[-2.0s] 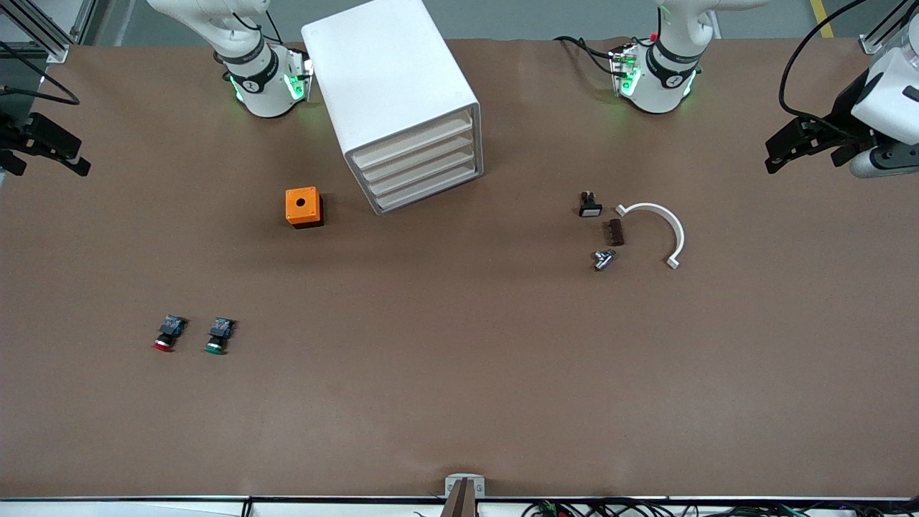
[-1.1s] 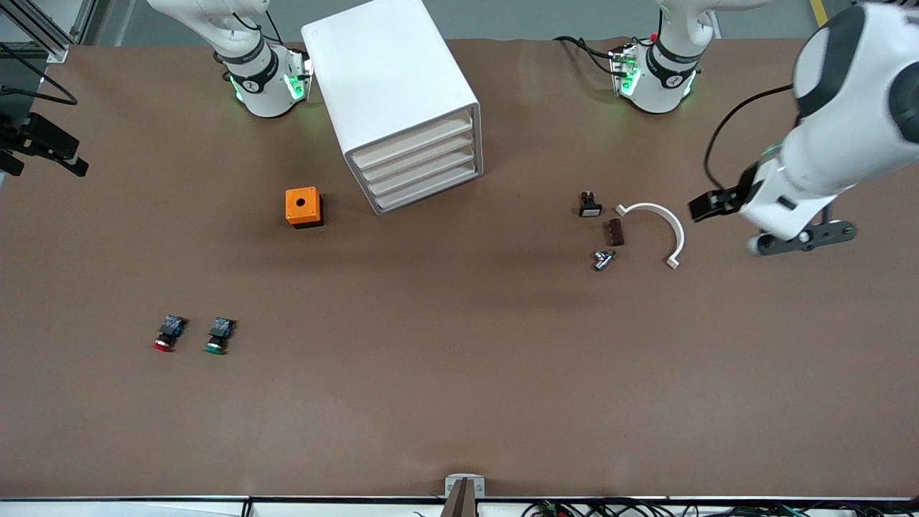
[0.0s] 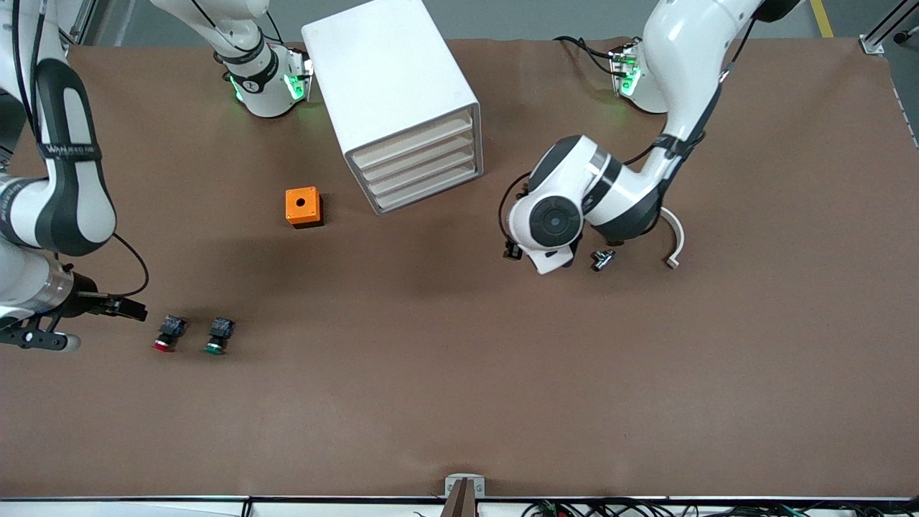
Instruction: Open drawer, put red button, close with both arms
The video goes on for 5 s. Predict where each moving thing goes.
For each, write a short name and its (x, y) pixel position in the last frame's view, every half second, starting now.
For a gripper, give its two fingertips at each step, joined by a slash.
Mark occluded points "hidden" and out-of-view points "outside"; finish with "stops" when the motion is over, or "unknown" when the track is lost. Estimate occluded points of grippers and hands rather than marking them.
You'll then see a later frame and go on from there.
red push button: (169, 333) (169, 333) (169, 333) (169, 333) (169, 332) (171, 318) (190, 285) (302, 237) (379, 210) (424, 208) (447, 210)
white cabinet drawer: (402, 116) (402, 116) (402, 116) (402, 116) (403, 118) (412, 137) (432, 181) stops
robot's left gripper: (511, 241)/(522, 201) (469, 213)/(464, 175) (439, 189)/(432, 163) (424, 170)/(417, 149) (420, 158)/(418, 154) (428, 181)/(427, 177) (457, 232)/(455, 228) (464, 250)/(456, 232) (513, 299)/(501, 263) (576, 301)/(569, 254) (618, 282)/(631, 232)
robot's right gripper: (99, 310)/(142, 316) (130, 316)/(165, 326) (147, 322)/(180, 333) (158, 321)/(187, 331) (168, 324)/(182, 329) (163, 308)/(178, 313) (188, 269)/(203, 277) (303, 218)/(318, 229) (393, 190)/(406, 202) (436, 192)/(447, 205) (451, 199)/(461, 213)

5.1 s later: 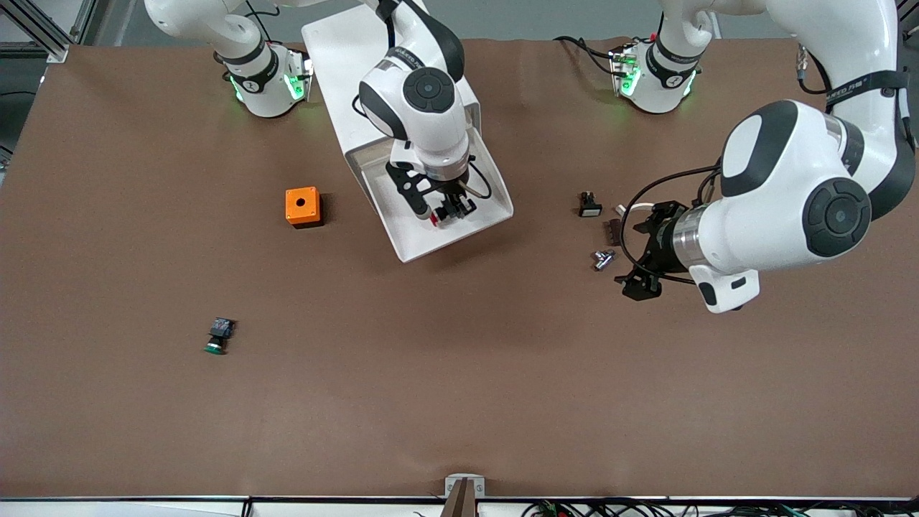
red push button: (448, 211) (448, 214) (448, 214) (448, 214) (448, 214) (448, 214) hidden hidden hidden (416, 145) (416, 145)
white cabinet drawer: (435, 188) (435, 188) (435, 188) (435, 188) (435, 188) (432, 182) (416, 146) (402, 116) stops
robot's left gripper: (619, 279)/(636, 231) (618, 261)/(653, 225) (575, 247)/(621, 224) (536, 261)/(581, 252) (490, 270)/(532, 264) (449, 249)/(488, 240) (424, 204)/(461, 193) (410, 177)/(445, 164) (431, 215)/(466, 200) (553, 291)/(592, 268) (672, 261)/(724, 241)
robot's right gripper: (451, 198)/(462, 213) (446, 187)/(472, 216) (345, 226)/(388, 244) (166, 261)/(219, 262) (91, 252)/(144, 251) (71, 246)/(126, 246) (53, 245)/(108, 245) (50, 222)/(106, 221) (55, 200)/(113, 201) (55, 200)/(114, 194) (55, 191)/(114, 185)

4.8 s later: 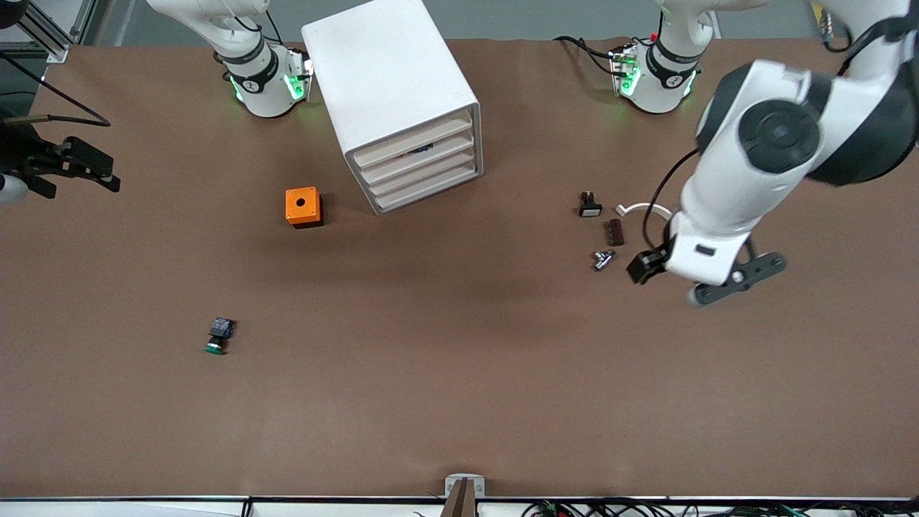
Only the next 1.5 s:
robot's left gripper: (639, 279)/(686, 257) (736, 227)/(795, 211) (765, 166)/(827, 157) (766, 146)/(827, 140)
robot's right gripper: (58, 193)/(117, 187) (45, 182)/(103, 177) (39, 175)/(97, 174) (37, 174)/(95, 172)

